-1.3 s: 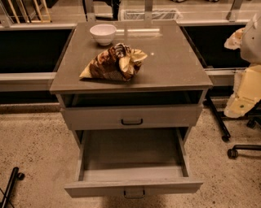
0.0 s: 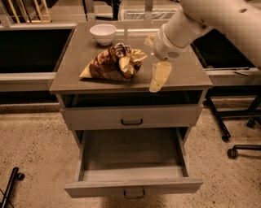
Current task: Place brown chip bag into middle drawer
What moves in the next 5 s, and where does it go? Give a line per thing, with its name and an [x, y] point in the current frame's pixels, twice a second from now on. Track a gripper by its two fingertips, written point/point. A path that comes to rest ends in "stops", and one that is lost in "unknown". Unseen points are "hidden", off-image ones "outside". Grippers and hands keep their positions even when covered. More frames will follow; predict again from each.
brown chip bag: [114, 64] [114, 64] [114, 64] [112, 63] [104, 61] [103, 64] [107, 70] [118, 85] [138, 101] [152, 111] [149, 117]
robot gripper: [146, 42]/[153, 91] [139, 40]/[146, 82] [133, 38]/[140, 73] [125, 38]/[131, 63] [112, 39]/[117, 51] [113, 43]/[117, 51] [117, 51]/[121, 58] [131, 66]/[134, 71] [148, 77]/[151, 82] [158, 84]/[161, 90] [156, 95]/[159, 101]

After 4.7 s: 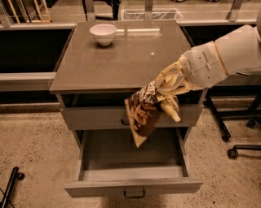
brown chip bag: [150, 109] [149, 120] [148, 132] [148, 134] [150, 134] [150, 136] [150, 139] [169, 165] stops
robot gripper: [156, 84]/[159, 91] [156, 100]/[159, 106] [156, 116]/[159, 122] [159, 123]/[161, 129] [162, 130]/[164, 136] [162, 133]/[165, 139] [164, 141]/[167, 146] [167, 151]/[170, 158] [166, 154]/[170, 160] [165, 154]/[173, 161] [172, 148]/[190, 168]

